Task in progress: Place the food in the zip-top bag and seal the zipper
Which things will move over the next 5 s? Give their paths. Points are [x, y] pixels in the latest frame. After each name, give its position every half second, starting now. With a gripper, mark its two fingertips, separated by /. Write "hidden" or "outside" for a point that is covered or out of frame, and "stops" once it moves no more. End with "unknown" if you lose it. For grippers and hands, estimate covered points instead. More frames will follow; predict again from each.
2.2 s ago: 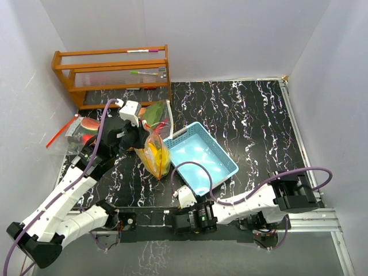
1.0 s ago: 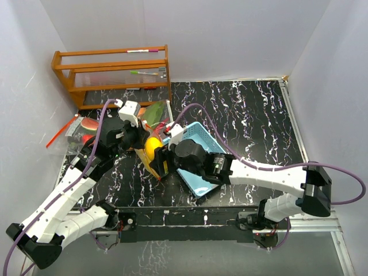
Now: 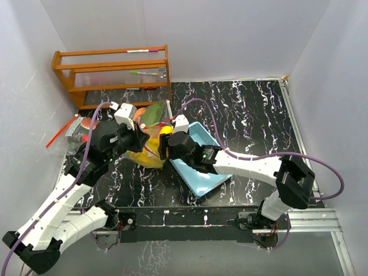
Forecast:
clear zip-top bag with red zipper and yellow fruit: [148, 150] [148, 156] [149, 157] [149, 156] [147, 159] [148, 159] [150, 157] [150, 156] [151, 154] [156, 144] [164, 132]
yellow mango: [166, 135] [168, 133] [154, 149] [154, 157] [158, 153] [155, 155] [150, 159] [150, 159] [151, 159] [158, 148] [169, 135]
yellow banana bunch: [147, 158] [148, 165] [148, 166] [148, 164] [147, 167] [148, 168] [148, 167] [149, 166] [149, 165] [159, 156] [172, 143]
robot's left gripper: [149, 135]/[149, 135] [150, 137]/[150, 137] [150, 136]/[151, 136] [151, 136]/[151, 137] [148, 138]/[148, 138] [148, 138]/[148, 138] [148, 135]/[149, 135] [149, 133]/[149, 133] [148, 134]/[149, 134] [135, 121]/[135, 121] [133, 113]/[133, 114]
robot's right gripper: [160, 149]/[174, 145] [162, 148]/[176, 143] [147, 166]/[155, 154] [147, 174]/[155, 164] [146, 150]/[157, 142] [143, 158]/[158, 147] [151, 157]/[167, 146] [156, 176]/[174, 170] [163, 175]/[165, 174] [151, 151]/[152, 150] [171, 125]/[172, 125]

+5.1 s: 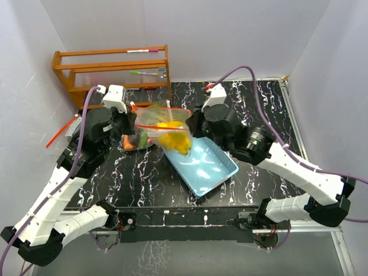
clear zip-top bag with red zipper and yellow fruit: [166, 128] [185, 133] [196, 141] [192, 145] [187, 148] [178, 152] [178, 152] [179, 154] [185, 158] stops
yellow mango: [171, 131] [188, 135] [197, 147] [192, 151] [188, 151] [186, 152] [186, 152] [186, 154] [191, 159] stops
yellow banana bunch: [175, 140] [195, 142] [203, 153] [198, 157] [196, 157] [193, 156] [193, 156] [194, 158] [199, 162] [202, 161] [201, 158]
robot's left gripper: [134, 113]/[135, 113] [161, 123]/[161, 123] [178, 127]/[179, 128] [175, 132]/[177, 133] [167, 117]/[183, 121] [120, 119]/[143, 118] [86, 133]/[111, 126] [82, 134]/[108, 127] [84, 134]/[109, 127] [100, 130]/[124, 128] [119, 125]/[142, 126]
robot's right gripper: [186, 121]/[187, 121] [207, 128]/[209, 128] [216, 137]/[221, 137] [203, 146]/[221, 144] [191, 136]/[211, 130] [170, 130]/[191, 121] [139, 132]/[159, 122] [145, 138]/[163, 128] [162, 139]/[169, 135] [187, 129]/[190, 128] [170, 141]/[189, 128]

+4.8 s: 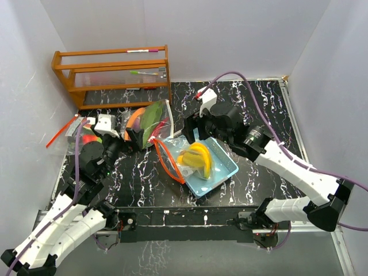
clear zip-top bag with red zipper and yellow fruit: [185, 160] [185, 160] [185, 159] [185, 158] [185, 159] [186, 160] [187, 161] [194, 152] [196, 149] [194, 155] [194, 155]
yellow banana bunch: [201, 158] [201, 158] [201, 157] [201, 156] [201, 157] [201, 158] [201, 158] hidden [198, 158] [192, 166] [193, 166]
robot's left gripper: [120, 126]/[142, 128] [91, 116]/[116, 108] [69, 120]/[95, 109] [64, 124]/[89, 112] [65, 125]/[90, 113] [65, 126]/[89, 115] [64, 126]/[89, 115] [74, 121]/[100, 114] [147, 120]/[162, 131] [169, 129]/[176, 141] [177, 131]/[181, 141]
robot's right gripper: [182, 131]/[198, 121] [155, 157]/[172, 141] [146, 157]/[164, 145] [139, 159]/[156, 146] [152, 144]/[169, 134] [158, 146]/[167, 139] [172, 147]/[175, 145] [184, 129]/[186, 128] [188, 137]/[189, 136] [185, 140]/[186, 139] [185, 142]/[186, 140]

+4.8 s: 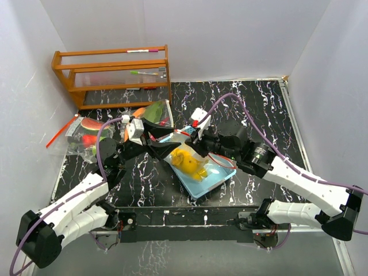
yellow banana bunch: [193, 167] [194, 165] [193, 168] [192, 169] [188, 163] stops
robot's left gripper: [175, 129]/[180, 141] [176, 130]/[179, 139] [178, 132]/[179, 138] [180, 135]/[180, 135] [181, 135]/[182, 135] [181, 143]/[181, 143] stops
robot's right gripper: [185, 142]/[185, 140] [184, 143]/[185, 141] [183, 145]/[184, 143] [184, 147]/[185, 145] [185, 149]/[195, 133] [179, 148]/[186, 131] [178, 148]/[183, 134] [177, 145]/[183, 132] [177, 143]/[179, 138] [182, 141]/[183, 138] [187, 145]/[189, 141]

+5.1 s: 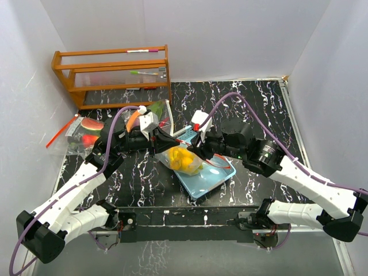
clear zip-top bag with red zipper and yellow fruit: [189, 157] [189, 157] [189, 157] [189, 157] [187, 157] [181, 151] [175, 142] [169, 136] [158, 130] [147, 123] [141, 126]
yellow mango: [186, 163] [186, 163] [186, 163] [186, 163] [184, 164] [179, 161] [172, 154] [165, 147] [158, 139] [150, 131] [144, 132]
yellow banana bunch: [187, 163] [187, 163] [187, 163] [187, 164] [186, 165] [182, 162] [176, 157] [168, 152] [158, 148] [148, 143] [144, 146]
robot's left gripper: [180, 142]/[180, 143] [180, 142]/[180, 143] [180, 142]/[180, 143] [180, 142]/[180, 143] [176, 138]/[177, 138] [173, 128]/[173, 129] [161, 111]/[162, 112] [153, 102]/[153, 102] [149, 97]/[149, 98] [125, 95]/[126, 95] [114, 106]/[114, 106]
robot's right gripper: [187, 147]/[190, 141] [184, 147]/[190, 136] [180, 148]/[186, 136] [181, 142]/[182, 140] [184, 144]/[185, 141] [192, 147]/[194, 144] [203, 147]/[204, 145] [209, 152]/[210, 150] [196, 153]/[213, 137] [193, 149]/[213, 137] [195, 141]/[217, 138]

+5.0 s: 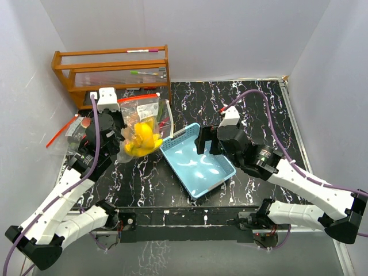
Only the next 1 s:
clear zip-top bag with red zipper and yellow fruit: [140, 126] [135, 148] [135, 150]
yellow mango: [143, 132] [129, 149] [129, 151]
yellow banana bunch: [144, 146] [137, 159] [137, 160]
robot's left gripper: [113, 106]/[114, 106] [103, 106]/[129, 104] [109, 107]/[135, 106]

